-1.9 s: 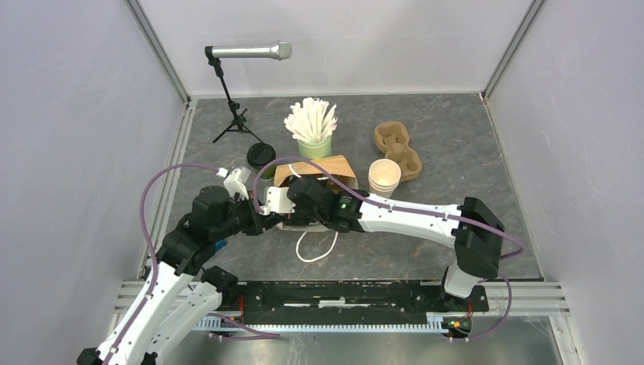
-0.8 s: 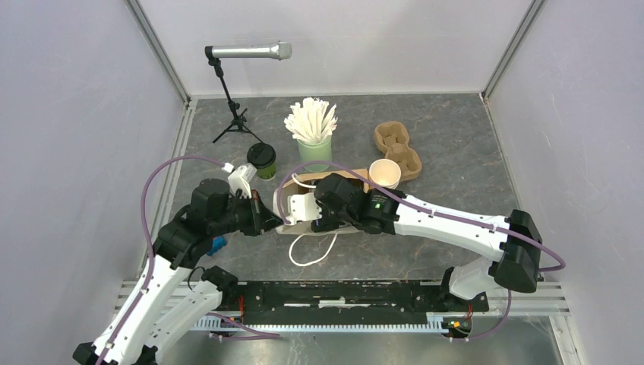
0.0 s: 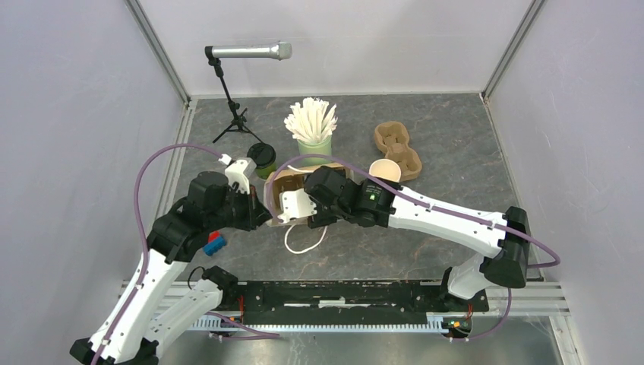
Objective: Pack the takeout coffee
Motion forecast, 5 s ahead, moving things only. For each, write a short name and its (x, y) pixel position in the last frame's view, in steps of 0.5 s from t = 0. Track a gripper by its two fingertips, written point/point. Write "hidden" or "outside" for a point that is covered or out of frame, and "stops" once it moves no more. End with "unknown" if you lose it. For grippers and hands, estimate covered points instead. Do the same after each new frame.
robot's left gripper: (272, 214)/(272, 214) (281, 221)/(281, 221) (282, 224)/(282, 224) (282, 224)/(282, 224) (280, 223)/(280, 223) (279, 222)/(279, 222) (279, 223)/(279, 223) (282, 221)/(282, 221) stops

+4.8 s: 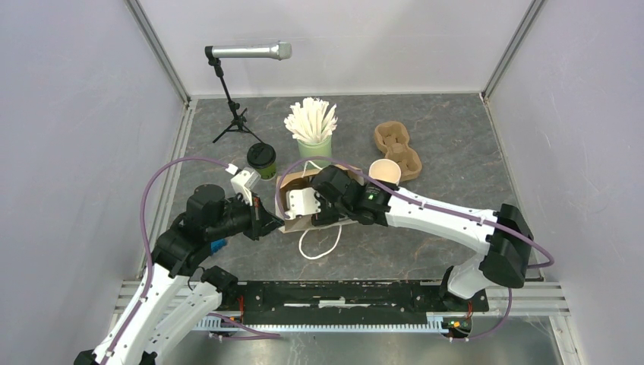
robot's right gripper: (333, 204)/(331, 179) (340, 197)/(340, 188) (335, 191)/(335, 184) (331, 190)/(332, 183) (325, 189)/(326, 182) (324, 189)/(326, 182) (324, 189)/(325, 182) (327, 194)/(330, 180) (332, 201)/(335, 182) (334, 204)/(336, 185) (333, 208)/(336, 186)

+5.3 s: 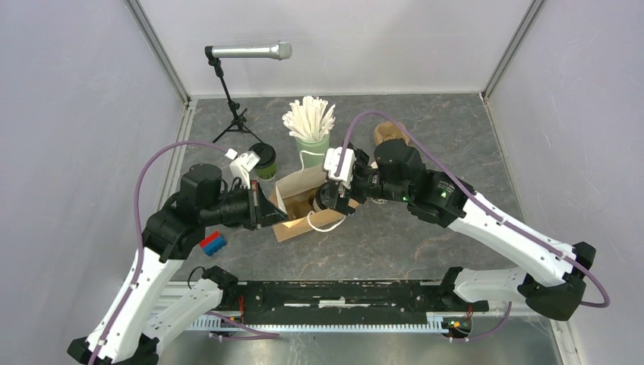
robot's left gripper: (288, 217)/(288, 217) (293, 222)/(293, 222) (276, 225)/(286, 225) (235, 178)/(264, 175) (237, 144)/(264, 140) (244, 132)/(270, 133) (246, 142)/(271, 145) (254, 149)/(278, 154) (249, 146)/(274, 152) stops
robot's right gripper: (323, 200)/(331, 165) (324, 166)/(344, 134) (330, 160)/(353, 131) (330, 163)/(354, 135) (341, 170)/(365, 142) (341, 168)/(364, 138) (335, 169)/(355, 138) stops

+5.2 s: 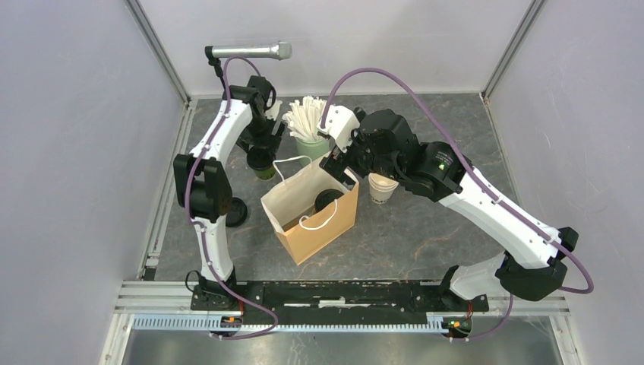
brown paper bag: (310, 208) (310, 208) (310, 208) (311, 208) (319, 209) (337, 206) stops
green coffee cup with black lid: (262, 161) (263, 159) (265, 154) (269, 148) (274, 138) (295, 123) (309, 160) (323, 197) (324, 204) stops
coffee cup with black lid: (328, 204) (328, 204) (328, 204) (329, 204) (336, 203) (348, 202) (351, 202) (354, 202) (354, 205) stops
robot's left gripper: (248, 152)/(272, 158) (249, 153)/(271, 159) (252, 146)/(275, 150) (252, 144)/(276, 146) (255, 136)/(280, 140) (267, 118)/(292, 125) (269, 149)/(287, 164) (294, 183)/(311, 200) (306, 193)/(322, 216) (305, 187)/(320, 213) (303, 186)/(317, 213)
robot's right gripper: (333, 167)/(353, 136) (333, 163)/(354, 134) (336, 151)/(351, 135) (332, 165)/(341, 155) (339, 162)/(339, 162) (361, 164)/(361, 164) (360, 159)/(360, 159) (368, 166)/(368, 166) (372, 172)/(372, 171) (367, 174)/(375, 170) (356, 158)/(370, 150)

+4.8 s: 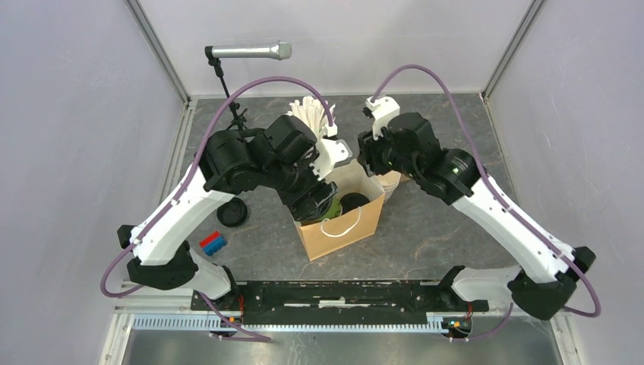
brown paper bag: (339, 210) (339, 210) (334, 209) (326, 202) (321, 195) (328, 202) (331, 205) stops
green coffee cup with black lid: (321, 207) (319, 207) (312, 201) (304, 194) (305, 194) hidden hidden hidden hidden hidden hidden
coffee cup with black lid: (353, 208) (352, 208) (348, 206) (342, 197) (339, 186) hidden hidden hidden hidden hidden hidden
robot's left gripper: (303, 186)/(317, 212) (302, 186)/(316, 212) (291, 179)/(306, 206) (286, 168)/(302, 196) (298, 176)/(311, 205) (305, 183)/(318, 212) (310, 186)/(321, 215) (318, 183)/(329, 212) (326, 183)/(336, 212) (328, 187)/(337, 215) (318, 186)/(330, 215)
robot's right gripper: (359, 158)/(372, 150) (358, 161)/(367, 155) (356, 156)/(356, 156) (350, 151)/(350, 151) (353, 153)/(353, 153) (362, 165)/(362, 165) stops

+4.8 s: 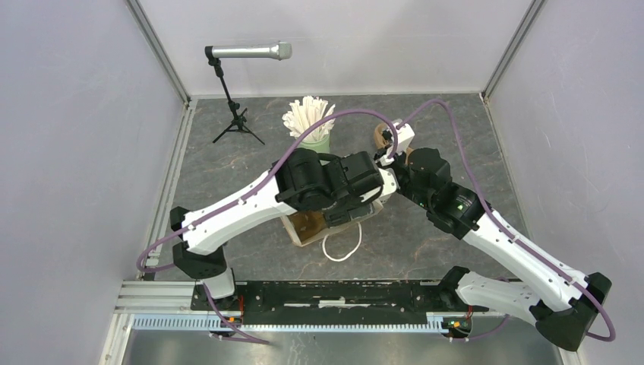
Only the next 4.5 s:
brown paper bag: (333, 207) (333, 205) (334, 205) (333, 207) (332, 210) (327, 209) (325, 207) (319, 208) (313, 210) (307, 212)
robot's left gripper: (326, 182)/(336, 211) (311, 194)/(323, 223) (304, 195)/(315, 223) (301, 200)/(310, 229) (297, 202)/(303, 230) (296, 202)/(301, 230) (294, 200)/(298, 227) (290, 201)/(293, 227) (280, 203)/(284, 229) (278, 200)/(281, 226)
robot's right gripper: (359, 168)/(359, 168) (364, 171)/(364, 171) (363, 173)/(363, 173) (364, 179)/(365, 178) (360, 184)/(360, 184) (360, 183)/(362, 182) (359, 182)/(359, 182) (354, 186)/(354, 186) (345, 192)/(345, 192) (339, 193)/(339, 193)

